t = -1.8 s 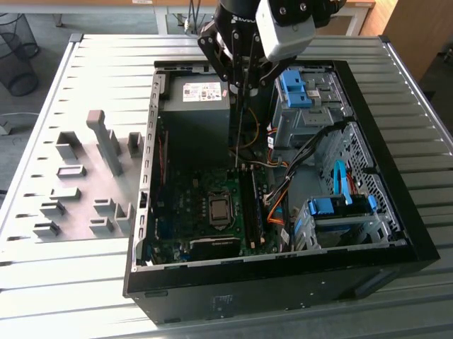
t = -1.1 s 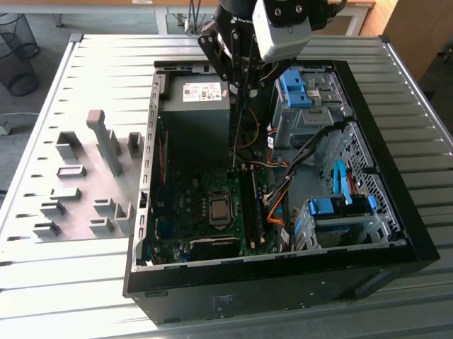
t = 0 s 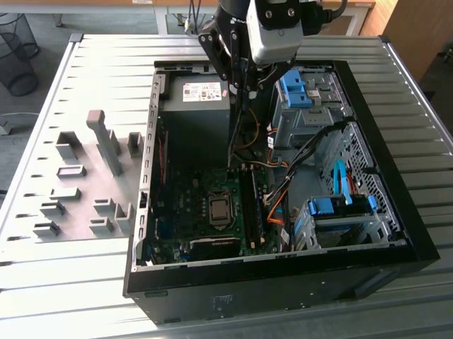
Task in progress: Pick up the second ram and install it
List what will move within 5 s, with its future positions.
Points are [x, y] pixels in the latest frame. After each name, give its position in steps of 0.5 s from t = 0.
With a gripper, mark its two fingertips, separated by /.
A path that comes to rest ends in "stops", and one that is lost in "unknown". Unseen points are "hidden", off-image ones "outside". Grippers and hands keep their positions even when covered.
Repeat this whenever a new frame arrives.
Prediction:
blue RAM stick: [239, 126] [240, 127] [241, 128] [243, 130] [243, 134] [243, 137] [243, 139] [243, 141] [243, 142] [244, 144] [246, 148]
black robot gripper: [239, 112]/[245, 113] [239, 112]/[245, 113] [239, 114]/[246, 114] [240, 115]/[246, 115] [240, 120]/[246, 120] [239, 123]/[246, 123] [240, 125]/[246, 125] [240, 127]/[246, 127] [240, 130]/[246, 130] [241, 132]/[247, 132] [242, 136]/[248, 136]

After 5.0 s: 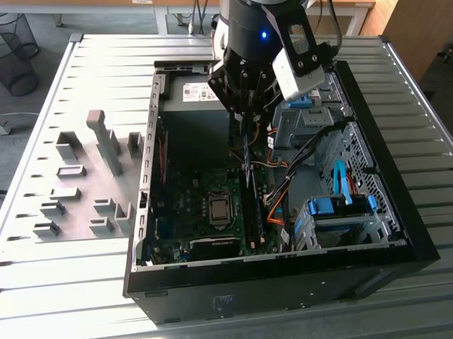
blue RAM stick: [246, 148] [246, 151] [247, 154] [247, 158] [246, 162] [246, 165] [246, 169] [246, 173] [246, 173] stops
black robot gripper: [242, 136]/[248, 136] [243, 139]/[249, 139] [243, 143]/[249, 143] [243, 148]/[249, 148] [242, 152]/[249, 152] [242, 155]/[248, 155] [242, 159]/[248, 159] [241, 163]/[248, 163] [241, 164]/[248, 164] [241, 165]/[248, 165] [242, 167]/[248, 167]

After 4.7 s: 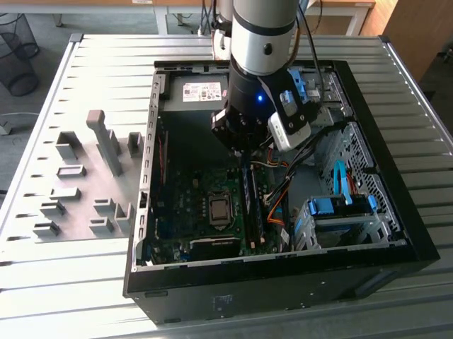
blue RAM stick: [246, 175] [247, 177] [248, 179] [248, 181] [248, 183] [248, 186] [248, 188] [248, 190] [248, 192] [248, 194] [248, 196]
black robot gripper: [241, 166]/[248, 166] [242, 168]/[249, 168] [244, 170]/[250, 170] [244, 172]/[251, 172] [244, 174]/[251, 174] [244, 176]/[251, 176] [244, 178]/[251, 178] [244, 180]/[251, 180] [245, 182]/[251, 182] [245, 184]/[251, 184] [245, 186]/[251, 186]

